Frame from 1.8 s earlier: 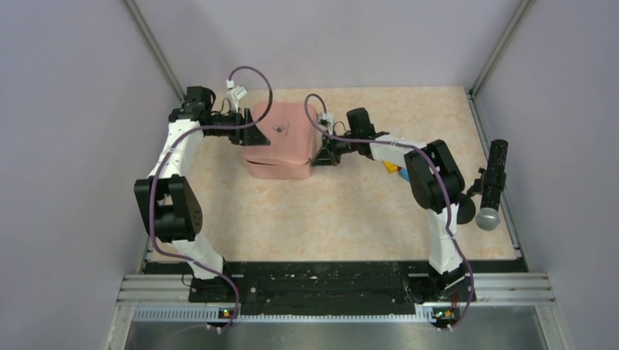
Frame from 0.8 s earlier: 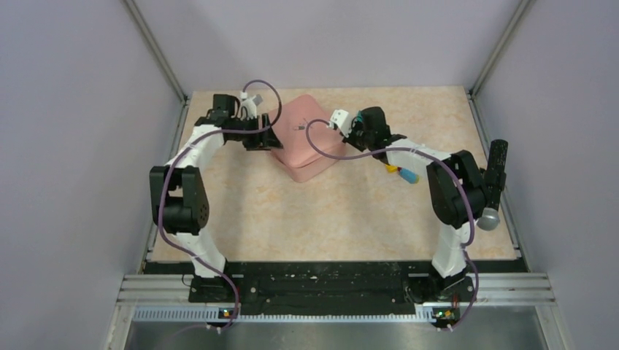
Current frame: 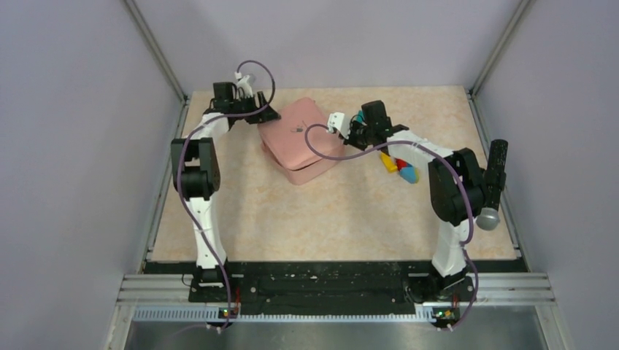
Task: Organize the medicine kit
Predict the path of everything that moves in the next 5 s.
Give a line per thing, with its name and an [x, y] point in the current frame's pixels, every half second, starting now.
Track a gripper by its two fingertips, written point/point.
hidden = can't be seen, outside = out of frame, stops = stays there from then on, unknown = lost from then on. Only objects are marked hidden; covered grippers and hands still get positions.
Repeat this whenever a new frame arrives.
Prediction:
pink zippered medicine case: [302, 141] [294, 162] [286, 180] [282, 183] [281, 184] [281, 185] [282, 185] stops
robot's left gripper: [270, 117]/[279, 116] [245, 161]/[259, 163] [256, 111]/[270, 120] [305, 137]/[311, 142] [310, 152]/[313, 156] [313, 153]/[313, 153] [312, 153]/[312, 153] [312, 153]/[312, 153] [291, 140]/[296, 141] [236, 157]/[250, 153] [237, 182]/[251, 177]
robot's right gripper: [346, 141]/[346, 141] [336, 148]/[336, 148] [329, 153]/[329, 153] [326, 158]/[326, 158] [325, 157]/[325, 157] [326, 158]/[326, 158] [332, 160]/[332, 160] [336, 165]/[336, 165] [339, 177]/[339, 177] [337, 179]/[337, 179] [334, 183]/[334, 183]

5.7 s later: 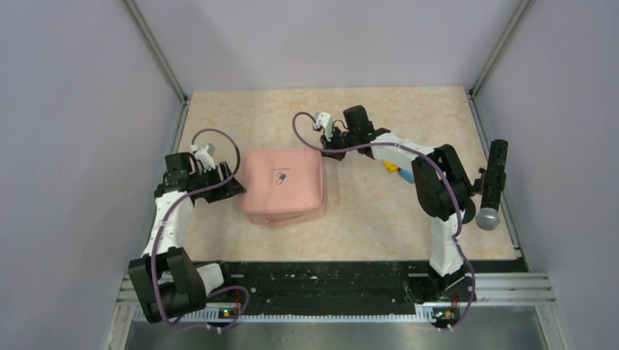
pink zippered medicine case: [283, 187] [283, 187] [282, 187] [290, 193] [291, 191] [291, 190] [291, 189] [290, 190] [295, 197] [301, 200] [294, 196]
robot's left gripper: [230, 192]/[244, 188] [253, 123]/[267, 126] [308, 146]/[314, 148] [311, 149]/[311, 149] [303, 144]/[303, 144] [278, 130]/[278, 130] [276, 124]/[285, 123] [312, 144]/[318, 149] [309, 151]/[311, 154] [301, 152]/[301, 153] [279, 150]/[279, 150]
robot's right gripper: [321, 155]/[321, 155] [320, 153]/[320, 153] [320, 153]/[320, 153] [320, 153]/[320, 153] [334, 168]/[334, 168] [342, 181]/[342, 181] [342, 182]/[342, 182] [340, 177]/[340, 177] [339, 177]/[339, 177] [346, 173]/[346, 173] [346, 169]/[346, 169]

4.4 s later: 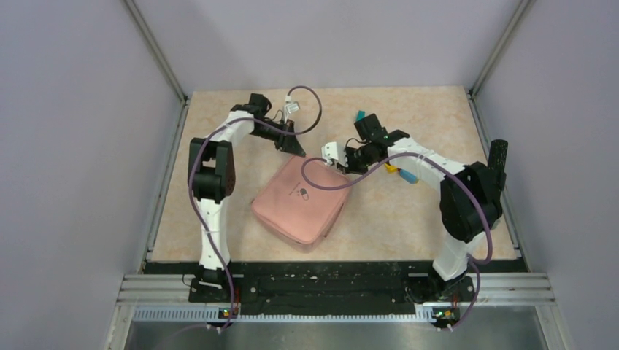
pink zippered medicine case: [302, 201] [294, 195] [292, 200] [293, 198] [292, 197] [290, 195] [288, 194] stops
robot's left gripper: [304, 153]/[304, 153] [281, 149]/[281, 149] [254, 158]/[262, 152] [292, 131]/[300, 133] [308, 151]/[312, 154] [304, 152]/[304, 152] [266, 141]/[266, 141] [238, 150]/[254, 141] [310, 133]/[320, 136] [320, 154]/[323, 157] [319, 155]/[320, 156]
robot's right gripper: [344, 173]/[344, 173] [346, 168]/[346, 168] [335, 176]/[335, 176] [327, 161]/[327, 161] [327, 161]/[327, 161] [329, 165]/[329, 165] [337, 170]/[337, 170] [340, 166]/[340, 166] [335, 159]/[335, 159] stops

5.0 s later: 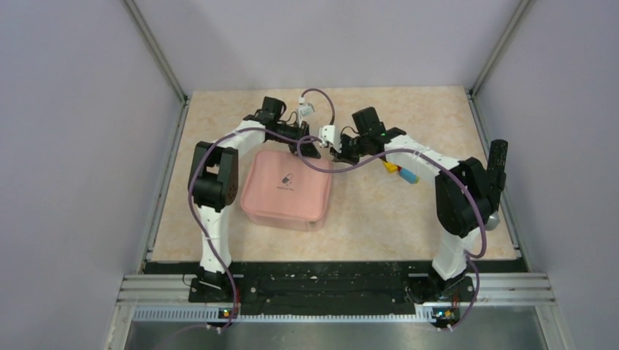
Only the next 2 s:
robot's left gripper: [318, 155]/[319, 156] [302, 145]/[303, 145] [273, 130]/[274, 130] [256, 121]/[266, 118] [218, 95]/[245, 98]
robot's right gripper: [335, 160]/[335, 160] [335, 168]/[335, 168] [336, 175]/[336, 175] [335, 179]/[337, 172] [355, 103]/[382, 91]

